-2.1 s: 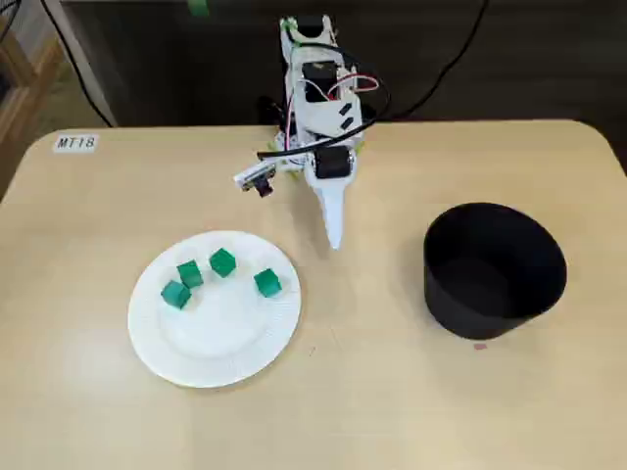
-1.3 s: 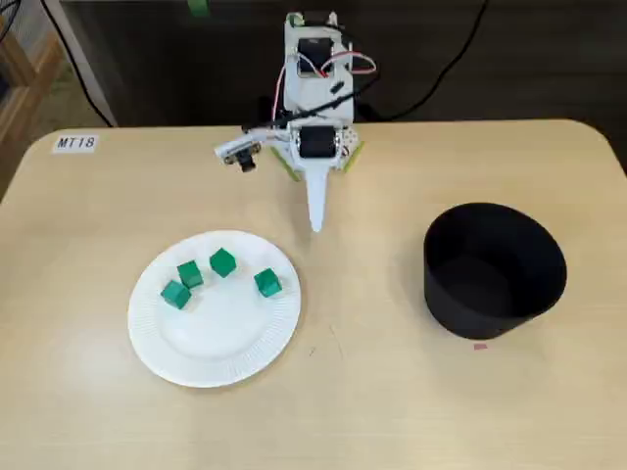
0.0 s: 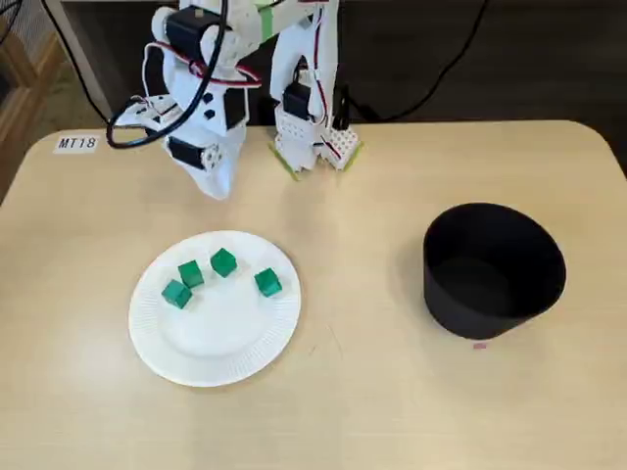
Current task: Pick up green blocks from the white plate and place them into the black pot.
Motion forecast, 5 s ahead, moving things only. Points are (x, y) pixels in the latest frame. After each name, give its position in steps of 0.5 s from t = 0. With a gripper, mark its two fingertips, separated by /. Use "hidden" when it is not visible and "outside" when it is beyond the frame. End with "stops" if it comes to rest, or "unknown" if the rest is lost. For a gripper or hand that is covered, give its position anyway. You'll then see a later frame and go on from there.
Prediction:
green block: (222, 262) (222, 262) (222, 262) (222, 262) (221, 269) (318, 248) (424, 244) (488, 265) (457, 295) stops
gripper: (220, 198)/(220, 198) (243, 204)/(230, 222) (245, 222)/(216, 271) (243, 240)/(217, 279) (235, 263)/(227, 273) (291, 265)/(282, 269) (506, 221)/(512, 225) (512, 247)/(527, 249) (466, 256)/(473, 258) (285, 240)/(285, 240) (274, 244)/(274, 244)

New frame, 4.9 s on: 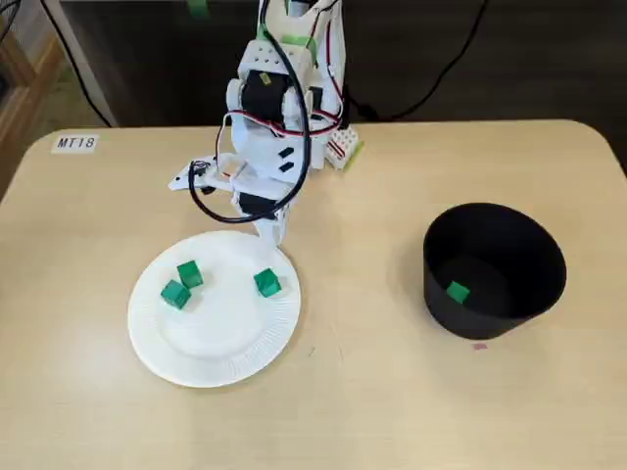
green block: (267, 283) (267, 283) (267, 283) (267, 283) (267, 283) (263, 281) (257, 279) (251, 277) (403, 257) (501, 272) (491, 307)
gripper: (274, 245)/(274, 245) (284, 237)/(284, 237) (277, 244)/(277, 244) (263, 246)/(265, 274) (258, 258)/(261, 304) (266, 261)/(272, 304) (269, 267)/(271, 280) (244, 274)/(241, 288) (437, 245)/(444, 255) (494, 270)/(506, 278) (471, 271)/(514, 300)

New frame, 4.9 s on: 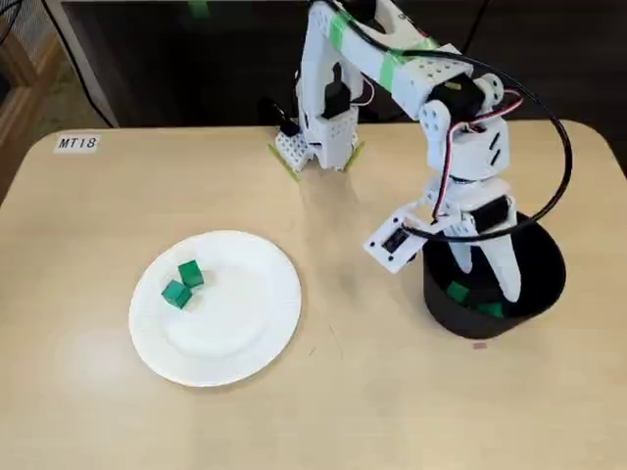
green block: (490, 310) (497, 295) (500, 289) stops
green block: (176, 294) (176, 294) (176, 294) (176, 294) (176, 294) (176, 294) (176, 294) (176, 294) (176, 294) (174, 301) (193, 315)
gripper: (474, 272)/(517, 300) (440, 266)/(440, 266) (276, 264)/(276, 264) (210, 277)/(210, 277) (204, 293)/(204, 293) (171, 283)/(170, 283) (183, 276)/(165, 273) (185, 283)/(156, 276) (192, 286)/(166, 277) (188, 298)/(175, 294) (165, 329)/(147, 328)

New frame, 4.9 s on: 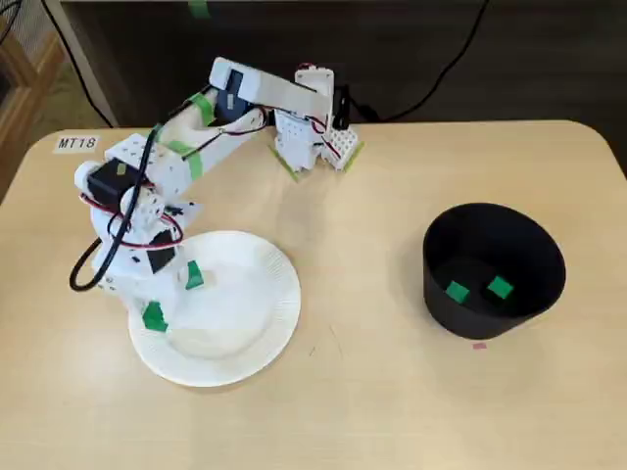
green block: (458, 294) (458, 294) (458, 294) (452, 289) (445, 282) stops
green block: (157, 316) (339, 310) (456, 278) (496, 268) (503, 303) stops
green block: (190, 274) (190, 274) (190, 274) (190, 274) (190, 274) (190, 274) (190, 274) (190, 274) (190, 274) (192, 274) (325, 251)
gripper: (170, 315)/(155, 313) (266, 342)/(253, 352) (483, 238)/(498, 247) (493, 239)/(513, 250) (437, 251)/(437, 251) (229, 248)/(226, 249) (204, 225)/(164, 234) (209, 243)/(173, 256) (209, 260)/(178, 271) (201, 275)/(187, 279) (267, 286)/(256, 293)

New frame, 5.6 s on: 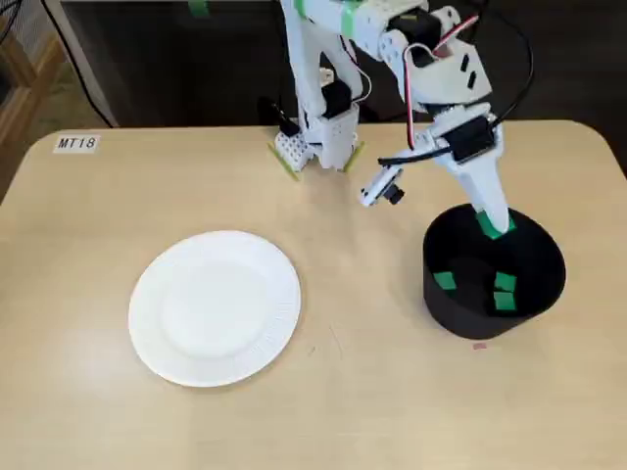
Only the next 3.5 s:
green block: (496, 222) (487, 245) (468, 266) stops
gripper: (497, 227)/(504, 231) (493, 245)/(514, 250) (439, 239)/(440, 239) (317, 227)/(317, 227) (316, 221)/(316, 221) (316, 240)/(316, 240) stops

